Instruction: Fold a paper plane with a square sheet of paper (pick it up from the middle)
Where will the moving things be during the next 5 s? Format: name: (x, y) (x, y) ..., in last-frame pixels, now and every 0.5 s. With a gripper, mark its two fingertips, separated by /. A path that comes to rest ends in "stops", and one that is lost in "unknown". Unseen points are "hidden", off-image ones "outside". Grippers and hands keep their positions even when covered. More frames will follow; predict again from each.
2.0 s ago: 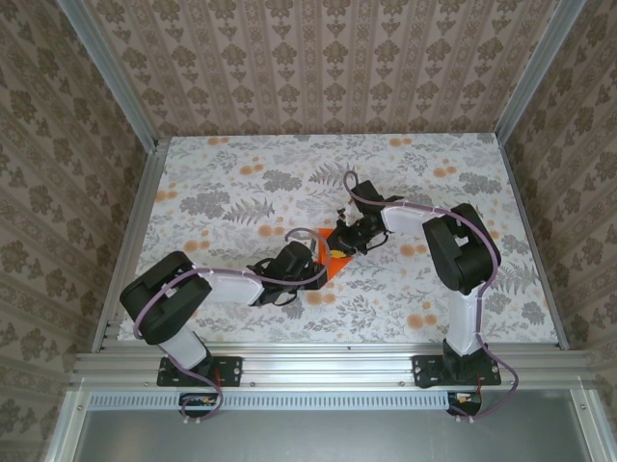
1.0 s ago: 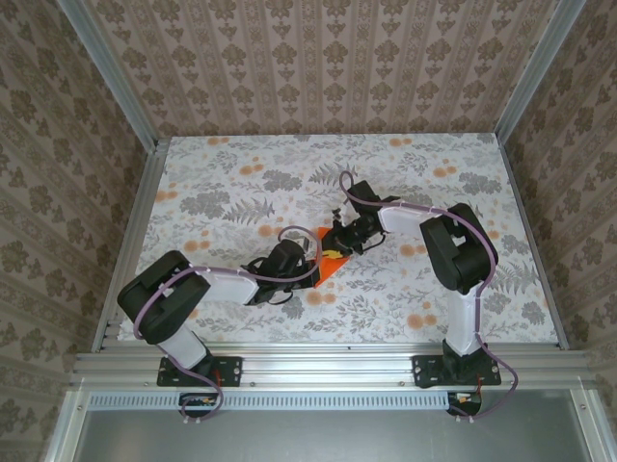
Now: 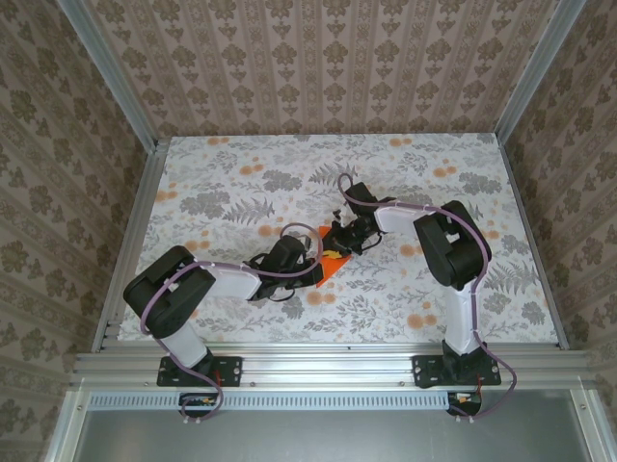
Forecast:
robot's left gripper: (318, 272)/(321, 272) (311, 267)/(319, 266) (302, 263)/(303, 262) (322, 268)/(322, 268) (324, 274)/(324, 273) (322, 284)/(322, 283) (319, 294)/(319, 294) (309, 282)/(310, 282) (326, 273)/(327, 273) stops
robot's right gripper: (322, 253)/(324, 255) (322, 254)/(325, 256) (322, 254)/(325, 256) (322, 254)/(325, 256) (323, 254)/(325, 256) (323, 257)/(326, 259) (323, 258)/(326, 260) (323, 258)/(326, 259) (323, 258)/(326, 259) (323, 257)/(326, 259) (336, 238)/(337, 239)

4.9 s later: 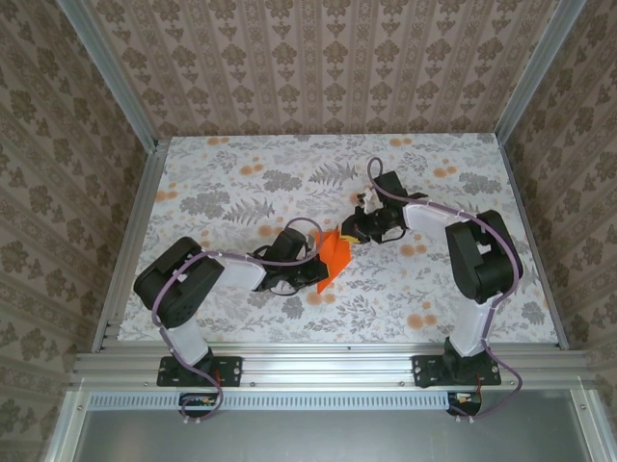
orange folded paper: (331, 256) (331, 256) (331, 257) (331, 257) (331, 257) (333, 260) (336, 267) (335, 272) stops
robot's left gripper: (327, 275)/(327, 275) (327, 276)/(327, 276) (326, 277)/(327, 276) (327, 277)/(327, 276) (327, 277)/(327, 277) (328, 278)/(328, 278) (334, 289)/(334, 289) (325, 272)/(331, 270) (324, 280)/(325, 279) (323, 285)/(323, 285) (326, 285)/(326, 285)
robot's right gripper: (339, 236)/(341, 238) (326, 255)/(327, 255) (329, 238)/(330, 239) (341, 217)/(342, 218) (324, 239)/(326, 240) (332, 240)/(333, 241) (349, 226)/(353, 228) (361, 250)/(372, 255) (348, 270)/(361, 276) (345, 273)/(357, 280) (338, 268)/(348, 276)

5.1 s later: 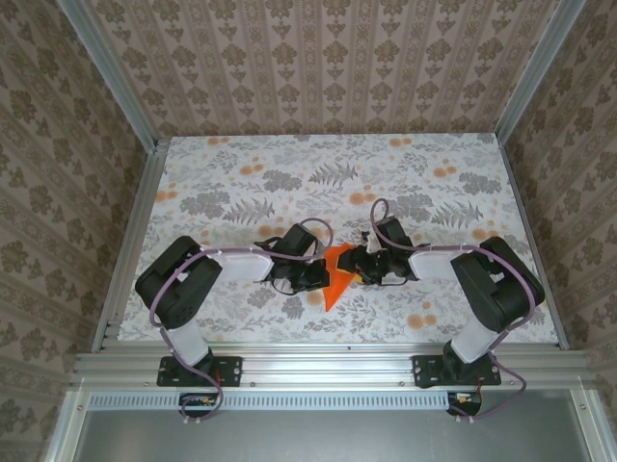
orange folded paper: (337, 272) (337, 270) (344, 255) (341, 260) (335, 269) (330, 278) (330, 279) (333, 279) (336, 280) (339, 280) (341, 280)
robot's left gripper: (327, 285)/(327, 285) (329, 284)/(330, 284) (324, 280)/(329, 279) (283, 263)/(292, 258) (257, 272)/(268, 266) (262, 280)/(274, 274) (288, 281)/(301, 278) (302, 287)/(314, 284) (310, 290)/(326, 285) (321, 286)/(332, 281) (328, 282)/(335, 278)
robot's right gripper: (336, 268)/(345, 275) (335, 272)/(339, 275) (342, 265)/(342, 265) (376, 240)/(377, 240) (336, 281)/(343, 276) (335, 275)/(347, 274) (335, 285)/(335, 285) (347, 290)/(347, 290) stops

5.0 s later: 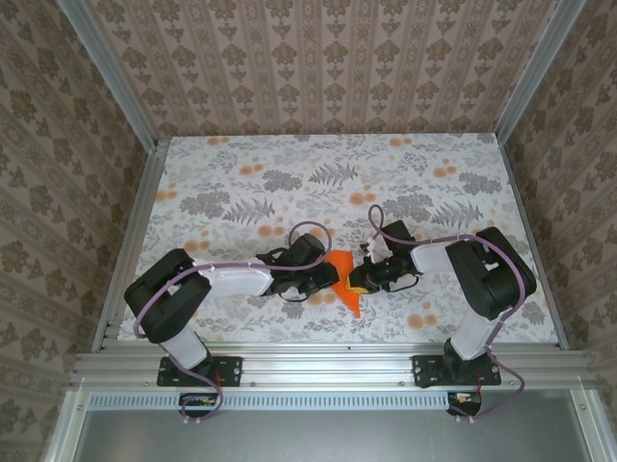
orange folded paper: (341, 280) (340, 279) (337, 275) (337, 274) (336, 273) (336, 272) (337, 268) stops
robot's left gripper: (328, 282)/(335, 278) (328, 279)/(328, 278) (323, 276)/(323, 276) (327, 273)/(327, 273) (320, 274)/(329, 270) (328, 271)/(329, 271) (328, 268)/(329, 268) stops
robot's right gripper: (347, 287)/(348, 288) (349, 280)/(354, 282) (351, 284)/(354, 284) (347, 292)/(347, 292) (347, 288)/(348, 288) (347, 287)/(349, 287) (347, 279)/(357, 273) (337, 294)/(347, 282) stops

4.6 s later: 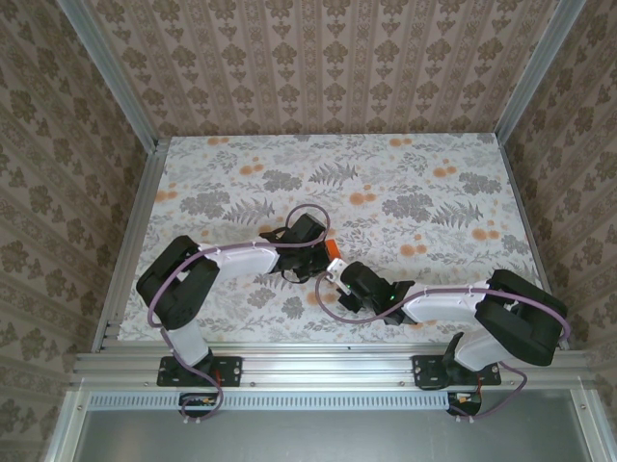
orange folded paper: (335, 267) (335, 266) (335, 266) (334, 265) (334, 264) (334, 263) (338, 261) (344, 259) stops
robot's left gripper: (327, 267)/(327, 267) (326, 265)/(327, 265) (327, 264)/(327, 263) (326, 265)/(327, 265) (326, 265)/(327, 265) (324, 266)/(328, 264) (312, 257)/(327, 249) (317, 262)/(334, 255) (320, 257)/(344, 243) (326, 258)/(341, 249) (334, 254)/(335, 253)
robot's right gripper: (341, 284)/(343, 282) (343, 281)/(343, 281) (338, 283)/(344, 277) (329, 283)/(337, 274) (332, 279)/(337, 273) (335, 276)/(335, 276) (339, 275)/(339, 275) (346, 269)/(346, 269) (346, 269)/(346, 269) (345, 270)/(345, 270) (344, 277)/(351, 273)

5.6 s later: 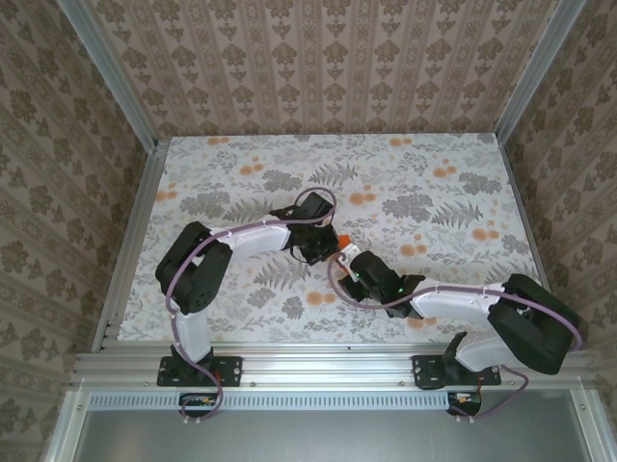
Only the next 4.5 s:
robot's left gripper: (335, 253)/(335, 253) (335, 252)/(336, 252) (334, 254)/(336, 252) (312, 257)/(332, 243) (312, 257)/(324, 251) (321, 257)/(331, 251) (333, 253)/(339, 250) (339, 249)/(343, 247) stops
robot's right gripper: (343, 278)/(354, 269) (345, 275)/(351, 270) (349, 273)/(349, 273) (343, 273)/(343, 273) (341, 268)/(342, 268) (341, 271)/(341, 271) (344, 268)/(344, 268) (344, 267)/(347, 269) (349, 271)/(359, 274) (348, 272)/(359, 275)

